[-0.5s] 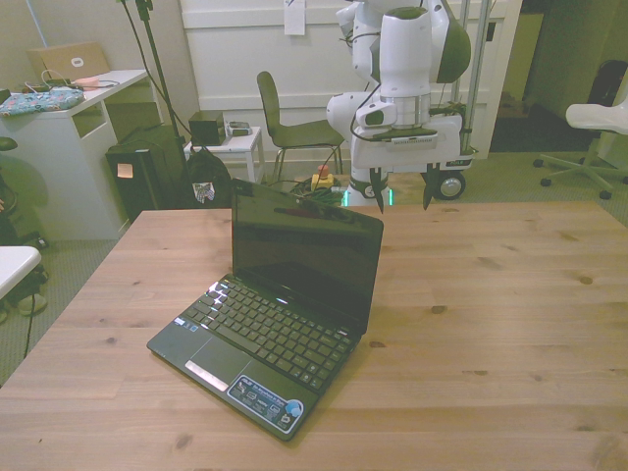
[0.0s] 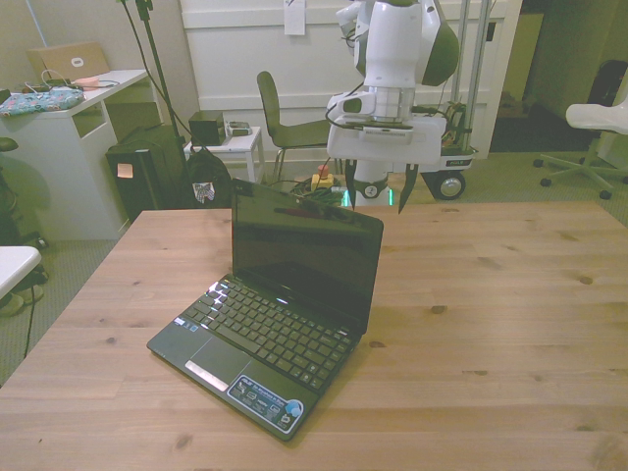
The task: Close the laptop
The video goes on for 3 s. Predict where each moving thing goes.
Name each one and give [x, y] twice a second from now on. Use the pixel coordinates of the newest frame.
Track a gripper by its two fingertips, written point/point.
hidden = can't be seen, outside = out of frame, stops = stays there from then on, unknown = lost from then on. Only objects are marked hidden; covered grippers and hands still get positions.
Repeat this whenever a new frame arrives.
black laptop: [278, 307] [278, 307] [278, 307] [278, 307] [277, 307] [274, 310] [267, 316]
gripper: [353, 204]/[395, 208] [328, 216]/[373, 227] [332, 215]/[374, 229] [324, 217]/[346, 225] [312, 213]/[320, 217] [280, 212]/[280, 212] [213, 223]/[213, 223]

